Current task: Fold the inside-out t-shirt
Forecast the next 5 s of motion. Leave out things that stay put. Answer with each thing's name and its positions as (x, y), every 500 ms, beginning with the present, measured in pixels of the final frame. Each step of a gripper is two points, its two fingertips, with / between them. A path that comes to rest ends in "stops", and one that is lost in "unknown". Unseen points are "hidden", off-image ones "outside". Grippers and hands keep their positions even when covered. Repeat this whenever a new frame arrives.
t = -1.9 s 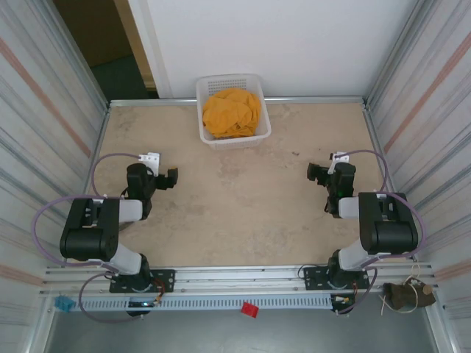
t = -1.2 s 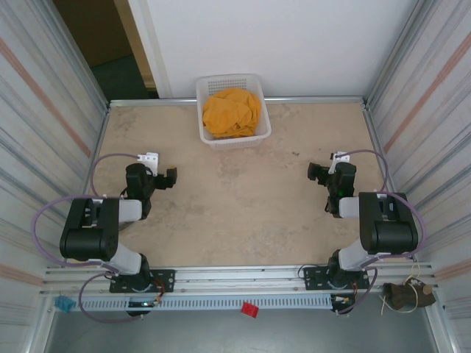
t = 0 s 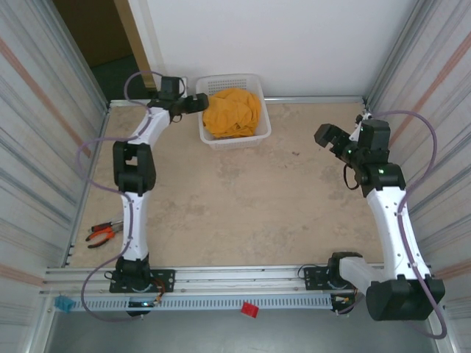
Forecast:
white plastic basket: (233, 111) (280, 113) (322, 113) (322, 113) (322, 113) (330, 117) (347, 131) (335, 121) stops
orange t-shirt: (231, 113) (277, 115) (317, 115) (317, 115) (318, 117) (328, 126) (343, 137) (321, 125) (281, 139) (241, 152) (233, 156)
robot's left gripper: (185, 106)/(205, 102) (249, 113)/(266, 114) (272, 125)/(290, 125) (244, 115)/(264, 116) (233, 136)/(253, 137) (233, 140)/(253, 140) (233, 140)/(253, 140) (221, 136)/(242, 135) (206, 114)/(226, 114) (203, 138)/(220, 137) (207, 148)/(225, 146)
robot's right gripper: (322, 132)/(344, 145) (341, 133)/(365, 149) (338, 127)/(360, 144) (324, 98)/(341, 113) (318, 114)/(330, 126) (346, 138)/(347, 138) (352, 139)/(352, 140) (326, 73)/(327, 74) (299, 28)/(300, 28) (237, 98)/(237, 99) (234, 107)/(234, 107)

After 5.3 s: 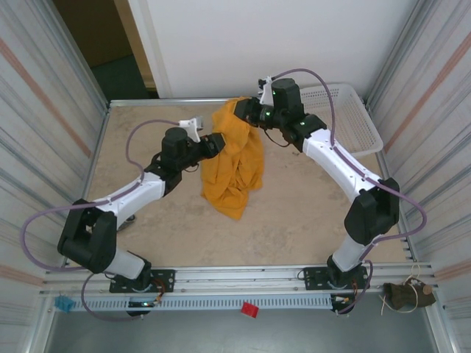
orange t-shirt: (233, 157) (227, 163) (222, 163) (221, 163) (221, 162) (219, 128) (218, 118) (233, 161) (240, 161) (241, 156) (241, 156)
robot's left gripper: (223, 139)/(226, 138) (177, 131)/(177, 131) (160, 145)/(160, 145) (160, 135)/(160, 135) (162, 134)/(162, 134) (131, 83)/(131, 83) (98, 71)/(98, 71) (147, 94)/(147, 93) (157, 108)/(168, 96) (183, 193)/(200, 186) (192, 210)/(210, 204)
robot's right gripper: (234, 109)/(237, 110) (271, 110)/(283, 121) (295, 113)/(309, 123) (253, 167)/(266, 171) (244, 173)/(247, 173) (313, 95)/(313, 95) (347, 75)/(347, 75) (305, 74)/(305, 74) (270, 95)/(285, 98) (288, 162)/(305, 167) (306, 172)/(322, 179)

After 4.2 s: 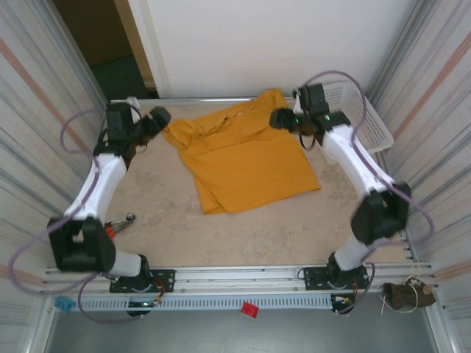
orange t-shirt: (241, 156) (241, 156) (241, 156) (241, 156) (240, 156) (233, 156) (222, 163) (222, 162) (227, 153) (226, 114) (224, 81)
robot's left gripper: (156, 128)/(169, 115) (185, 207)/(203, 200) (195, 209)/(210, 204) (197, 207)/(209, 203) (200, 205)/(210, 201) (197, 202)/(197, 202) (172, 206)/(172, 206) (172, 207)/(172, 207) (157, 169)/(157, 169) (158, 80)/(158, 80) (133, 27)/(133, 27)
robot's right gripper: (275, 120)/(293, 124) (298, 174)/(315, 179) (307, 168)/(322, 175) (308, 174)/(324, 181) (298, 178)/(315, 183) (297, 181)/(314, 186) (280, 183)/(298, 187) (281, 206)/(294, 208) (292, 148)/(292, 148) (292, 57)/(292, 57) (322, 16)/(322, 16)

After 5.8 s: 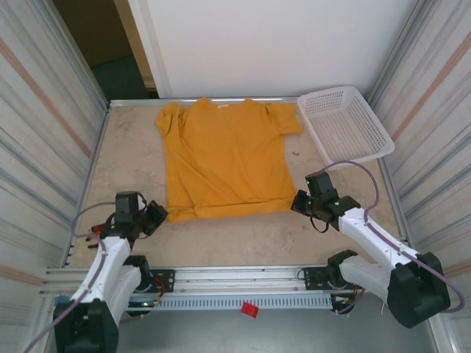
robot's left gripper: (166, 212)/(166, 212) (156, 214)/(166, 203) (202, 209)/(217, 212) (204, 215)/(217, 218) (210, 218)/(213, 219) (205, 220)/(216, 221) (212, 219)/(212, 219) (212, 207)/(212, 207) (213, 201)/(213, 201) (213, 203)/(213, 203) (204, 204)/(217, 205)
robot's right gripper: (296, 202)/(296, 202) (299, 203)/(312, 208) (283, 197)/(297, 202) (280, 195)/(294, 199) (280, 194)/(294, 199) (278, 194)/(293, 199) (271, 197)/(286, 202) (242, 205)/(261, 215) (233, 203)/(247, 222) (234, 199)/(240, 212) (236, 197)/(236, 197)

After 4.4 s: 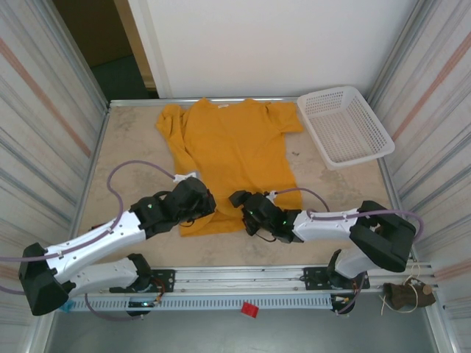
orange t-shirt: (231, 164) (231, 164) (231, 164) (231, 164) (232, 164) (236, 163) (237, 164) (237, 164) (237, 166) (240, 167) (241, 160)
robot's left gripper: (213, 202)/(213, 202) (206, 206)/(213, 205) (215, 209)/(231, 220) (219, 204)/(233, 213) (235, 176)/(235, 176) (236, 181)/(236, 181) (238, 179)/(238, 179) (236, 175)/(236, 175) (237, 177)/(237, 177) (239, 167)/(240, 167) (240, 159)/(240, 159)
robot's right gripper: (232, 199)/(242, 217) (236, 198)/(236, 198) (233, 195)/(233, 195) (234, 196)/(234, 196) (251, 188)/(257, 196) (240, 215)/(240, 215) (230, 204)/(230, 204) (215, 216)/(215, 216) (220, 182)/(220, 182) (224, 154)/(226, 157) (224, 139)/(232, 152)

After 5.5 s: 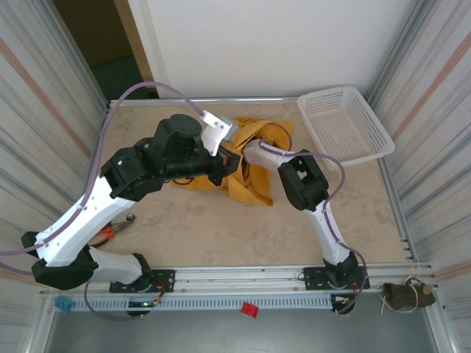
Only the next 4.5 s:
orange t-shirt: (237, 160) (237, 160) (237, 163) (234, 158) (225, 147) (220, 145) (225, 140) (232, 133) (238, 135) (249, 135)
robot's left gripper: (242, 159)/(242, 159) (236, 154)/(237, 154) (231, 150)/(232, 150) (206, 140)/(207, 140) (167, 125)/(167, 125) (160, 126)/(172, 120) (175, 117)/(196, 113) (235, 144)/(254, 148) (194, 148)/(217, 150) (209, 101)/(231, 103)
robot's right gripper: (225, 141)/(237, 156) (232, 146)/(243, 160) (243, 161)/(249, 164) (244, 164)/(244, 164) (229, 143)/(229, 143) (228, 118)/(228, 118) (243, 65)/(243, 65) (237, 68)/(237, 68) (246, 63)/(246, 63) (251, 60)/(251, 60)

